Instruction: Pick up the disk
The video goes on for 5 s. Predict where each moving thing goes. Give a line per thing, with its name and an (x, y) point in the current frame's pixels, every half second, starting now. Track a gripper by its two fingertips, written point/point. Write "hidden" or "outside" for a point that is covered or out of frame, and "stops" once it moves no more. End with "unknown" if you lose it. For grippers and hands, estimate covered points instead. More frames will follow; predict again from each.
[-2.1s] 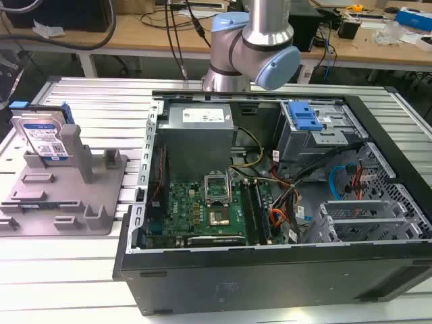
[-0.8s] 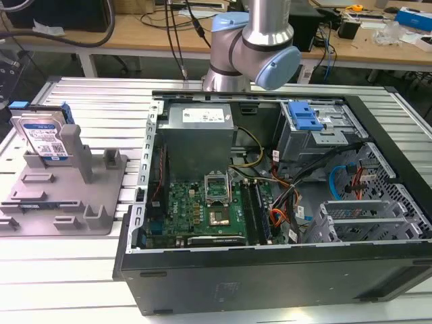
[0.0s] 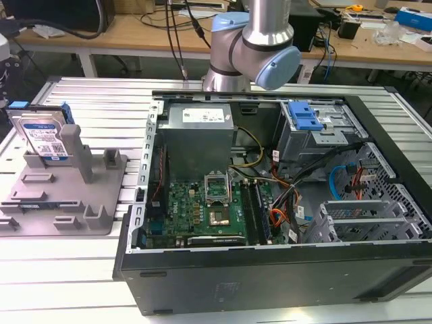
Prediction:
robot gripper: (4, 115)/(8, 103) (7, 115)/(10, 103) (9, 115)/(12, 102) (11, 115)/(14, 102) (14, 115)/(15, 101) (14, 114)/(15, 101) (13, 114)/(13, 101) stops

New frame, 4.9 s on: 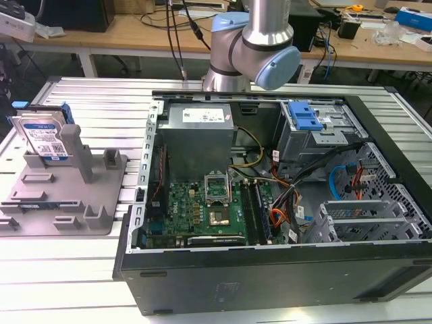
robot gripper: (10, 115)/(7, 103) (11, 113)/(8, 102) (10, 112)/(12, 98) (7, 110)/(20, 92) (6, 95)/(22, 82) (4, 84)/(24, 74) (2, 85)/(20, 74) (1, 88)/(18, 76) (2, 94)/(18, 81) (3, 97)/(18, 84) (6, 103)/(20, 88)

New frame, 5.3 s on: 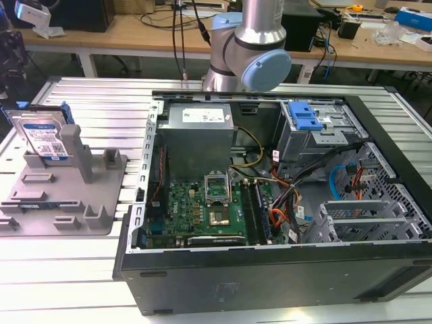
robot gripper: (7, 107)/(22, 90) (11, 111)/(24, 95) (14, 115)/(26, 98) (15, 117)/(27, 101) (16, 119)/(28, 103) (17, 120)/(29, 104) (18, 122)/(29, 105) (18, 123)/(30, 107) stops

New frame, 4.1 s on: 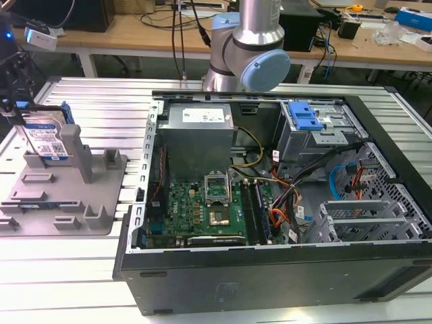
hard disk in blue caddy: (45, 133) (45, 133) (45, 133) (45, 133) (45, 133) (45, 133) (44, 133) (44, 131) (43, 130) (40, 124) (35, 115)
robot gripper: (19, 124)/(30, 108) (19, 125)/(31, 109) (19, 125)/(31, 109) (20, 125)/(30, 110) (21, 125)/(29, 112) (22, 125)/(28, 113) (23, 125)/(27, 114) (22, 123)/(27, 113) (21, 122)/(26, 112) (17, 115)/(22, 105) (10, 103)/(15, 93)

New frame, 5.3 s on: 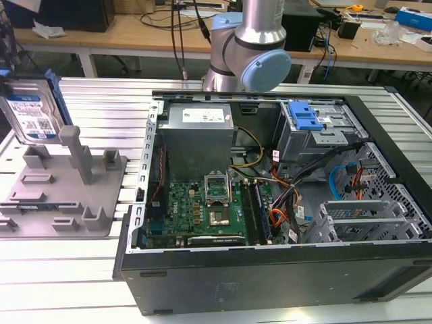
hard disk in blue caddy: (32, 109) (25, 94) (18, 79) (12, 63) (9, 52) (7, 46) (7, 45) stops

